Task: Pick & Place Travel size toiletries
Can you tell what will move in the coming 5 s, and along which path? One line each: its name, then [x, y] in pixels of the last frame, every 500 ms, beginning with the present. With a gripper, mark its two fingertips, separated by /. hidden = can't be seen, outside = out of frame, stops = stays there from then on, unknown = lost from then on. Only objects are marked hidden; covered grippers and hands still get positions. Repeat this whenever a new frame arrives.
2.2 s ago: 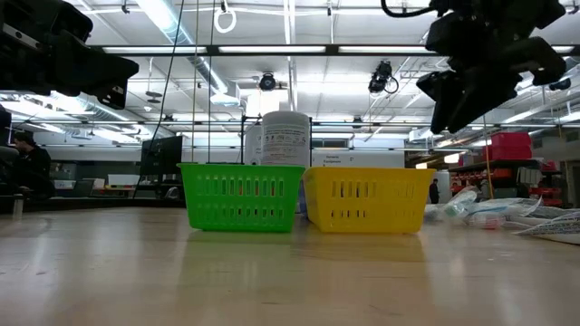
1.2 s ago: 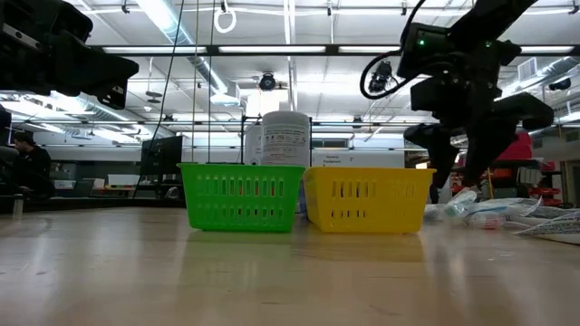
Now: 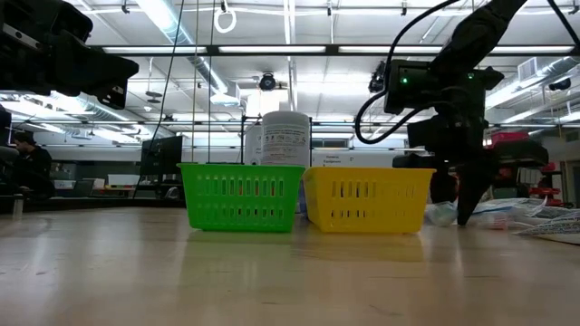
wrapped green toothbrush: [459, 212] [459, 192] [460, 173] [456, 149] [436, 104] [418, 67] [402, 43] [371, 38] [337, 38] [308, 38] [304, 45]
robot's right gripper: [462, 224]/[447, 223] [460, 221]/[453, 221] [459, 192]/[453, 192] [450, 162]/[444, 161] [418, 109]/[414, 109] [393, 48]/[390, 49] [374, 12]/[370, 13] [330, 2]/[327, 3] [304, 14]/[300, 15] [290, 36]/[286, 34] [288, 49]/[284, 46]

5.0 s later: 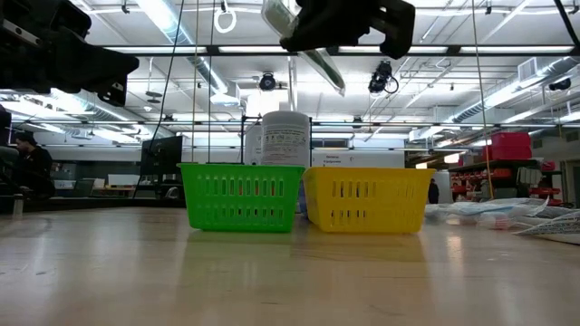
wrapped green toothbrush: [304, 45] [282, 49] [265, 61] [264, 103] [261, 124] [258, 149] [256, 187] stops
robot's right gripper: [288, 49]/[284, 46] [280, 55]/[276, 52] [245, 63]/[241, 60] [251, 124]/[247, 122] [248, 137]/[243, 134] [247, 137]/[240, 132] [255, 143]/[232, 127] [254, 117]/[231, 100] [272, 70]/[257, 64] [309, 95]/[296, 92] [365, 113]/[352, 112]

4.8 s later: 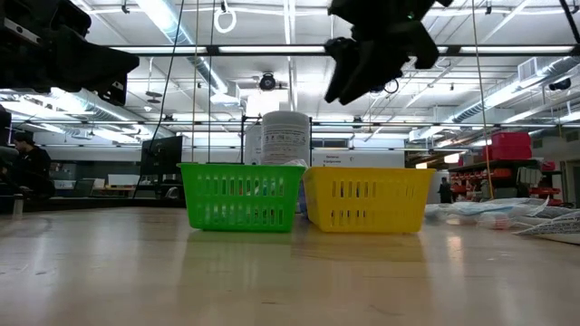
wrapped blue toothbrush: [497, 207] [497, 207] [497, 207] [497, 207] [497, 207] [497, 207] [497, 207] [498, 209] [502, 208] [506, 205] [510, 201]
robot's right gripper: [343, 103]/[329, 100] [388, 126]/[378, 128] [414, 145]/[412, 148] [431, 163]/[434, 165] [444, 181]/[452, 181] [467, 199]/[479, 197] [459, 209]/[471, 207] [460, 219]/[470, 216] [462, 219]/[468, 217] [464, 218]/[469, 216] [459, 205]/[464, 204]

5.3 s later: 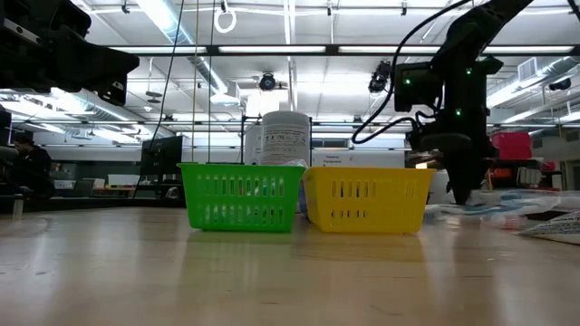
wrapped blue toothbrush: [512, 199] [501, 164] [481, 152] [449, 122] [431, 106] [403, 70] [376, 55] [349, 41] [335, 52] [322, 63] [308, 74]
robot's right gripper: [461, 202]/[466, 202] [429, 156]/[433, 158] [417, 145]/[421, 147] [396, 100]/[400, 103] [384, 82]/[386, 85] [364, 39]/[364, 45] [343, 15]/[341, 21] outside [298, 8]/[293, 11] [291, 44]/[281, 39] [287, 45]/[277, 38]

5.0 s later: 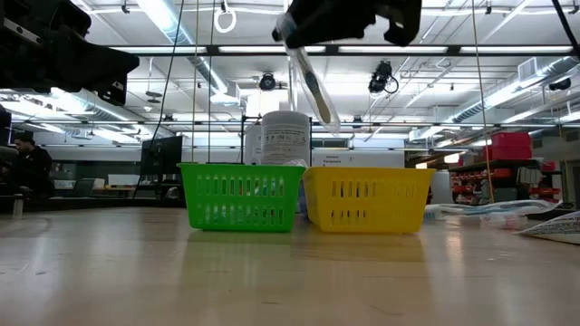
wrapped blue toothbrush: [308, 74] [292, 86] [276, 98] [273, 111] [273, 121] [272, 127] [271, 139] [269, 140] [266, 144] [263, 157] [260, 173]
robot's right gripper: [287, 45]/[277, 38] [248, 39]/[239, 33] [248, 75]/[237, 68] [251, 108]/[239, 101] [250, 107]/[239, 100] [248, 111]/[236, 104] [251, 141]/[238, 132] [252, 141]/[240, 132] [248, 153]/[235, 144] [246, 153]/[225, 138] [252, 158]/[220, 134]

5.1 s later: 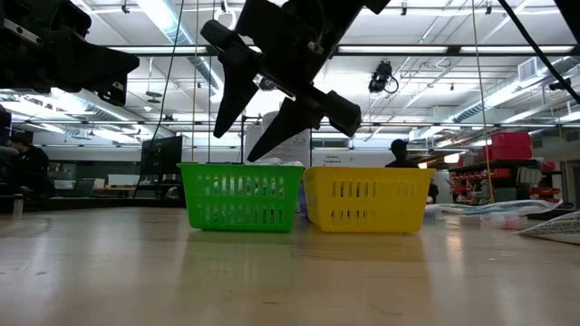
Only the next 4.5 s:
robot's right gripper: [252, 158]/[220, 134] [248, 112]/[230, 98] [245, 94]/[237, 92] [246, 96]/[246, 97] [288, 99]/[288, 99] [368, 122]/[367, 122] [406, 165]/[406, 165] [430, 183]/[432, 184] [437, 197]/[444, 198] [445, 218]/[453, 215]

